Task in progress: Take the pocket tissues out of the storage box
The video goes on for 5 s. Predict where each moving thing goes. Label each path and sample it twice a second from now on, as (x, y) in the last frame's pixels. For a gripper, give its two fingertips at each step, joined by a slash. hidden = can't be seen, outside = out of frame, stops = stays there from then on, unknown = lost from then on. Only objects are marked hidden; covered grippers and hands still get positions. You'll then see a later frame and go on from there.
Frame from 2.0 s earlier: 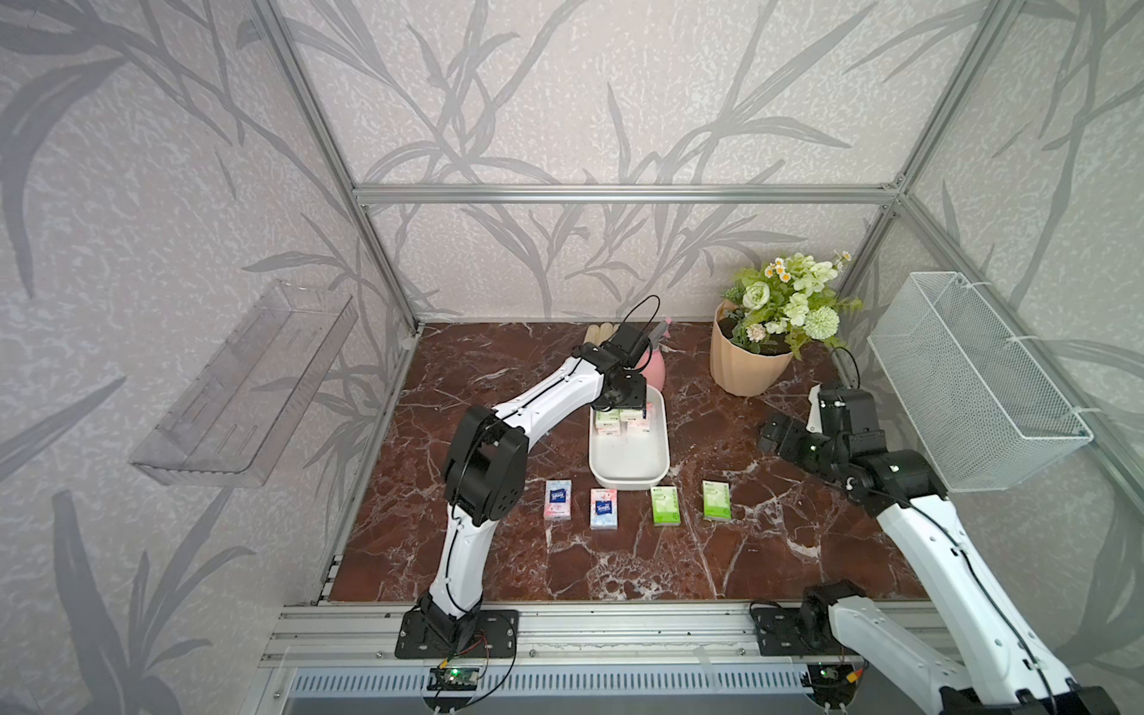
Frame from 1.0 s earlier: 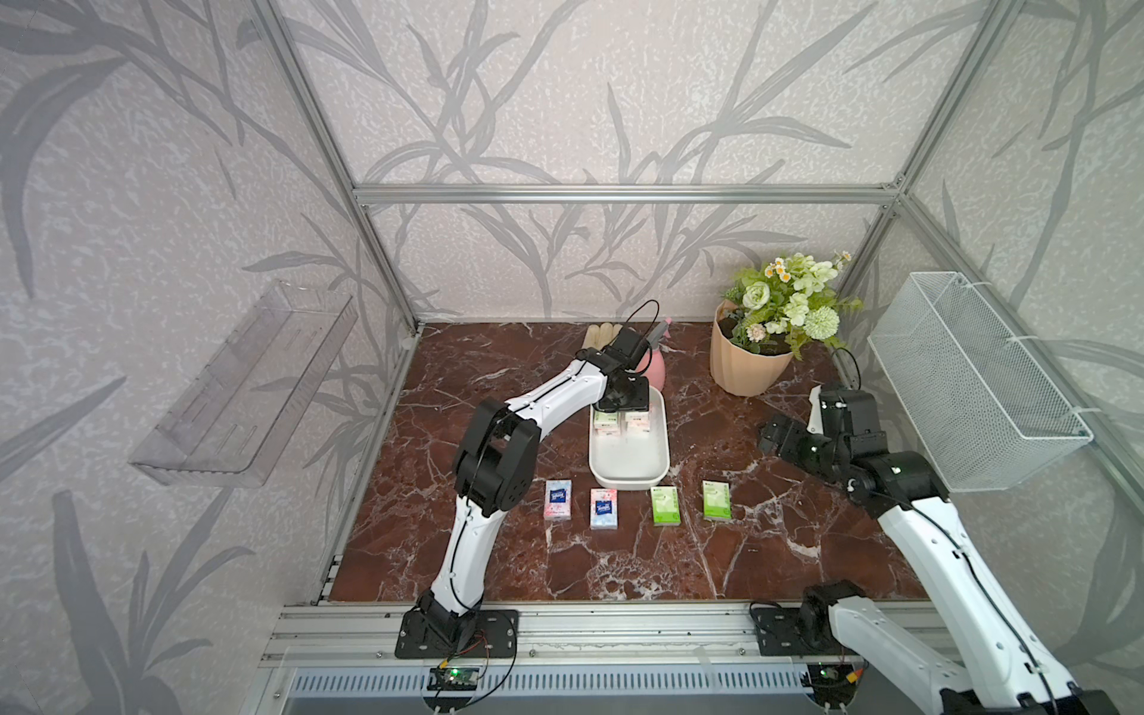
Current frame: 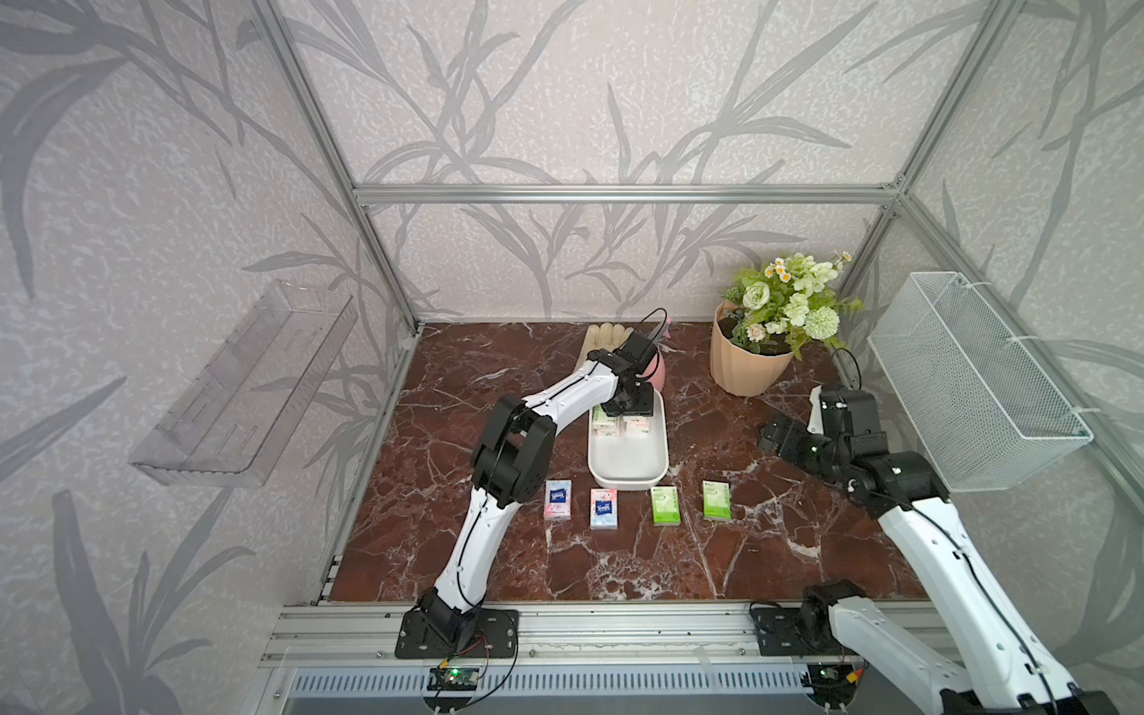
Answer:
green pocket tissue pack: (629, 404) (627, 404) hidden hidden (543, 552) stops
robot's left gripper: (625, 410)/(648, 410) (624, 409)/(643, 409) (595, 421)/(616, 421) (540, 485)/(563, 485) (534, 546)/(557, 548) (540, 556)/(564, 556) (534, 561)/(569, 561) (535, 505)/(579, 504) (595, 425)/(628, 424) (620, 415)/(646, 417) (628, 416)/(653, 421)

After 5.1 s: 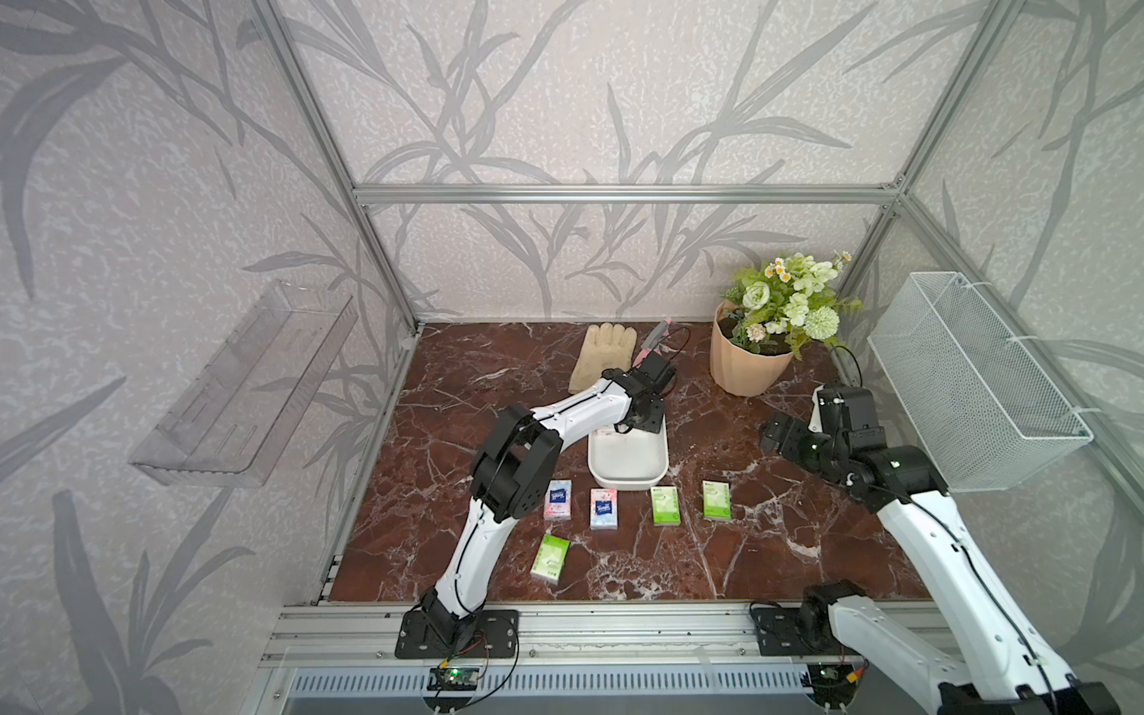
pink pocket tissue pack: hidden hidden hidden hidden hidden hidden (592, 536) (595, 556) stops
robot's left gripper: (629, 415)/(654, 421) (626, 415)/(653, 421) (629, 421)/(648, 426) (633, 413)/(653, 418) (609, 449)/(631, 453) (581, 504)/(604, 506) (583, 545)/(606, 545) (584, 565)/(608, 566) (582, 569)/(616, 572) (576, 533)/(622, 536) (537, 460)/(584, 452)
robot's right gripper: (761, 429)/(806, 452) (761, 430)/(807, 452) (761, 430)/(807, 452) (760, 430)/(806, 451) (755, 433)/(802, 451) (748, 433)/(794, 448) (743, 429)/(789, 442) (741, 426)/(787, 436) (740, 427)/(786, 436) (728, 428)/(773, 439) (657, 441)/(698, 445)

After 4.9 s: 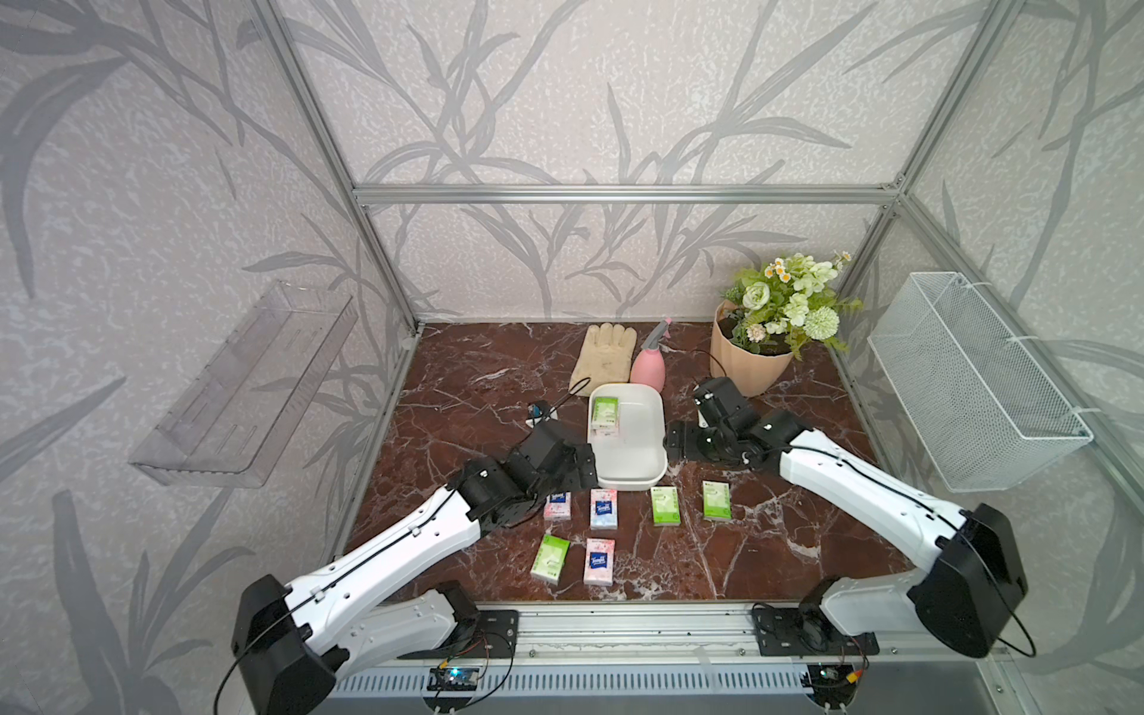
green pocket tissue pack: (606, 413) (606, 413) (606, 413) (606, 413) (614, 418) (620, 421) (622, 422) (621, 420) hidden (665, 508) (670, 531)
robot's left gripper: (545, 466)/(593, 459) (522, 446)/(570, 442) (519, 446)/(568, 451) stops
robot's right gripper: (665, 442)/(706, 447) (612, 412)/(650, 418) (592, 398)/(627, 404) (594, 404)/(622, 409) (604, 410)/(630, 413) (608, 415)/(637, 416) (610, 416)/(634, 416) (607, 420)/(631, 420) (610, 429)/(633, 428) (640, 471)/(667, 471) (664, 536)/(691, 537)

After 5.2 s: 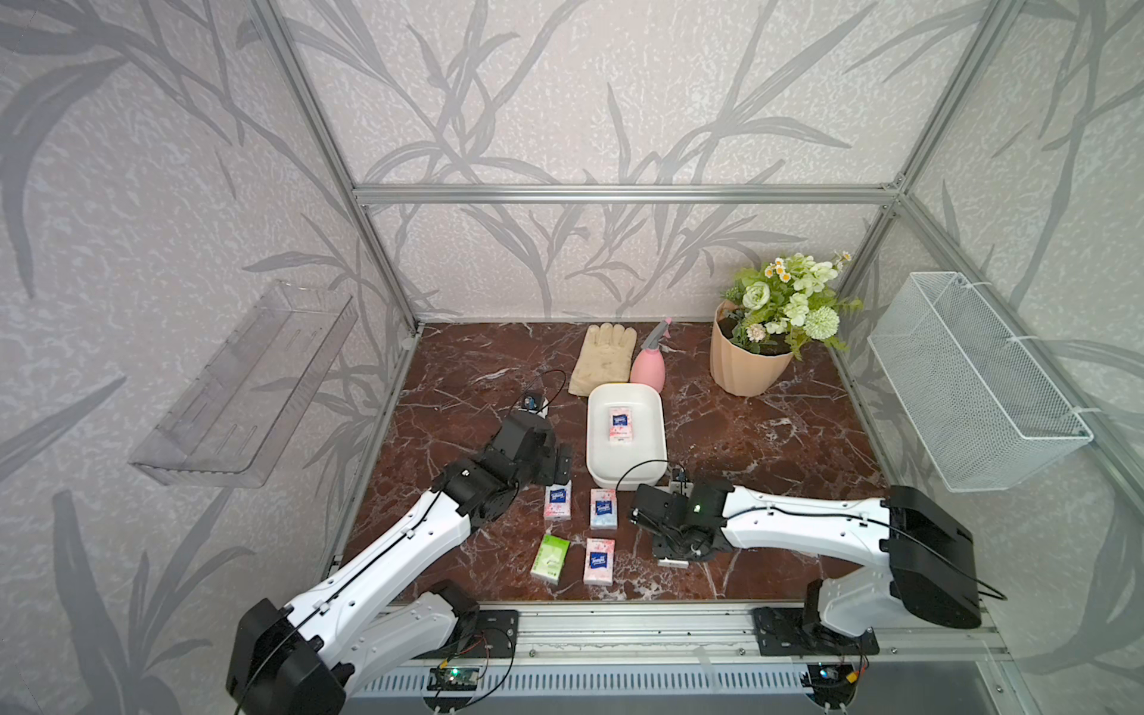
pink pocket tissue pack: (620, 425) (620, 425) (620, 425) (620, 425) (620, 425) (620, 425) (620, 425) hidden hidden hidden (728, 541)
robot's right gripper: (660, 544)/(686, 546) (655, 553)/(687, 555) (645, 520)/(688, 523) (627, 441)/(670, 444) (610, 423)/(649, 420) (603, 424)/(638, 421) (610, 431)/(632, 430) (621, 432)/(643, 430) (685, 467)/(710, 464) (722, 525)/(748, 524) (714, 549)/(738, 548)

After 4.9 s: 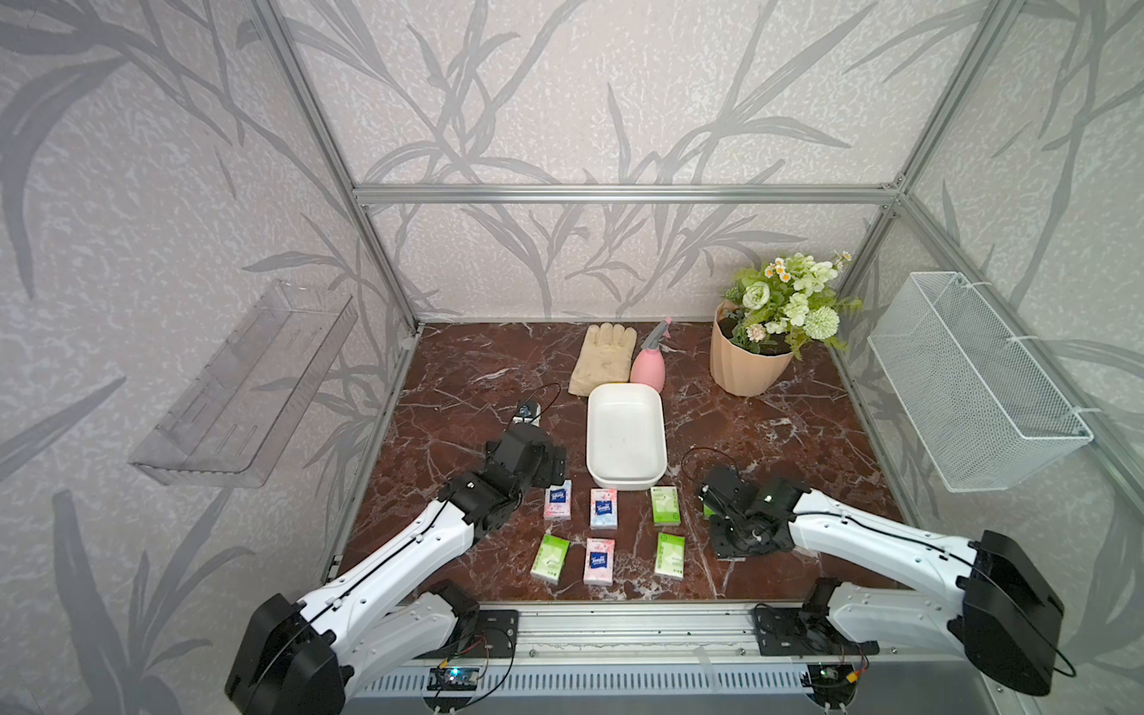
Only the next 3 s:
robot's left gripper: (512, 446)/(559, 451) (511, 446)/(559, 451) (509, 442)/(556, 446) (482, 419)/(532, 414) (434, 415)/(483, 403) (429, 431)/(478, 418) (439, 437)/(486, 426)
robot's right gripper: (716, 545)/(740, 545) (708, 555)/(735, 554) (704, 529)/(747, 529) (721, 448)/(772, 452) (759, 423)/(809, 429) (750, 424)/(795, 427) (753, 413)/(796, 416)

